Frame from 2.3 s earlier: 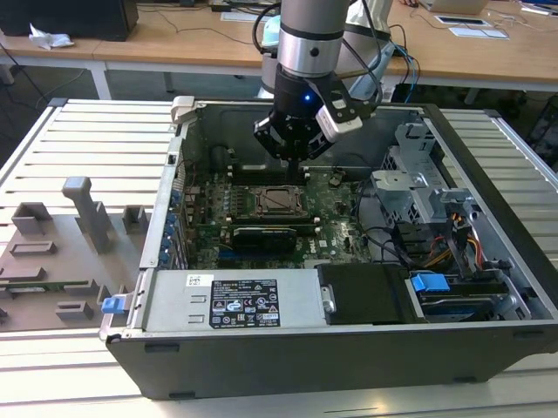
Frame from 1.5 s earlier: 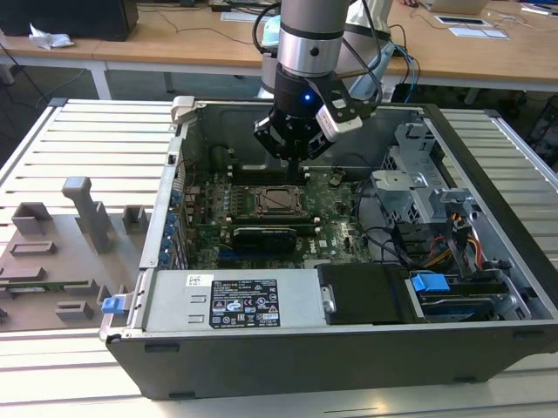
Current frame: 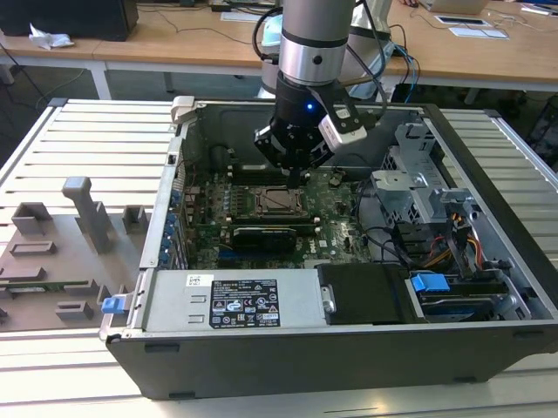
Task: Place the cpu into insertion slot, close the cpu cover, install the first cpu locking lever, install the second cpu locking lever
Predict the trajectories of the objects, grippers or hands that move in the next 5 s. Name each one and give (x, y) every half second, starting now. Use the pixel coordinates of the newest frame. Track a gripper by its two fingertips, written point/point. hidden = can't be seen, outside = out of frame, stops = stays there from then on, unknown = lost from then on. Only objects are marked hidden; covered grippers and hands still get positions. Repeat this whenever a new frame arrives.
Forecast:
gripper: (293, 188)/(292, 188) (293, 192)/(293, 192) (292, 185)/(292, 185) (291, 178)/(291, 178) (291, 183)/(291, 182) (291, 187)/(290, 187) (290, 188)/(290, 188) (290, 192)/(289, 192) (289, 197)/(289, 197) (288, 200)/(288, 200) (284, 203)/(284, 203)

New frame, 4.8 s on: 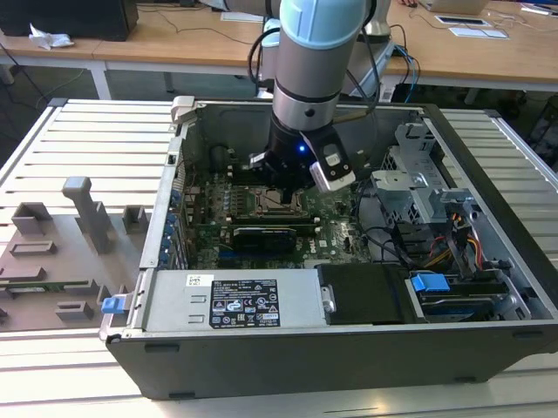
metal CPU locking lever: (276, 202) (276, 205) (275, 209) (274, 213) stops
gripper: (286, 201)/(286, 201) (281, 205)/(281, 205) (273, 211)/(273, 211) (265, 215)/(265, 215) (258, 217)/(258, 217) (253, 216)/(252, 216) (252, 217)/(252, 217) (251, 216)/(251, 216) (252, 218)/(251, 218) (252, 216)/(252, 216) (252, 211)/(252, 211)

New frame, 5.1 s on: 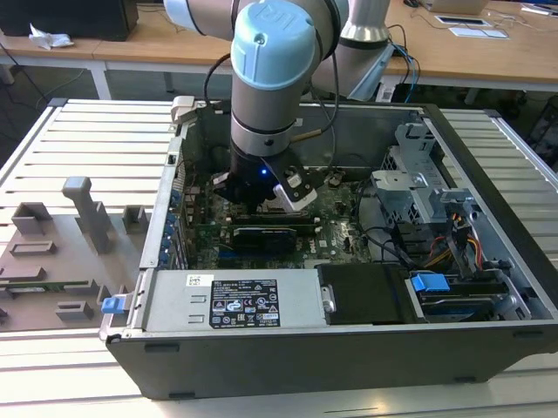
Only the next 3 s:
gripper: (253, 210)/(252, 210) (254, 208)/(253, 208) (258, 206)/(257, 206) (274, 206)/(273, 206) (284, 194)/(283, 194) (285, 182)/(285, 182) (285, 182)/(285, 182)

